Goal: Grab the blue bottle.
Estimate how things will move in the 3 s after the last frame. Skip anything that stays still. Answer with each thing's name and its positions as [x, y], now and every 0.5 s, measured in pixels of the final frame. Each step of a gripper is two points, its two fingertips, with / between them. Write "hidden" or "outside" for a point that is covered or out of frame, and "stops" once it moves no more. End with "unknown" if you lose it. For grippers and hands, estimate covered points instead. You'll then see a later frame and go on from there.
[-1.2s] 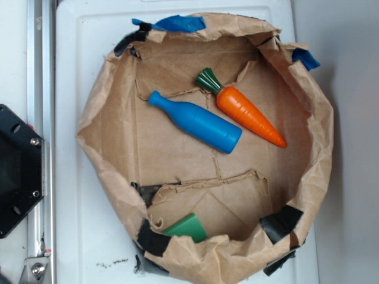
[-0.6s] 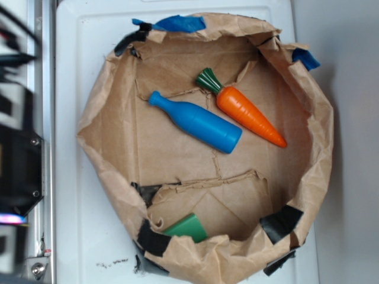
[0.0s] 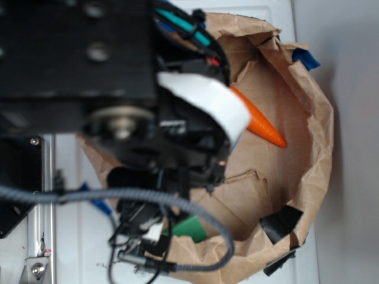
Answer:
blue bottle: [198, 124] [198, 124] [198, 124] [190, 130] [183, 135] [182, 135] [180, 136]
orange toy carrot: [242, 109] [242, 109] [242, 109] [247, 104] [252, 99] [248, 105] [245, 111]
robot's right gripper: [168, 133]/[150, 206] [224, 108]/[205, 165] [225, 105]/[206, 159] [226, 105]/[207, 159] [214, 117]/[197, 157] [215, 120]/[199, 157] [209, 100]/[206, 150]

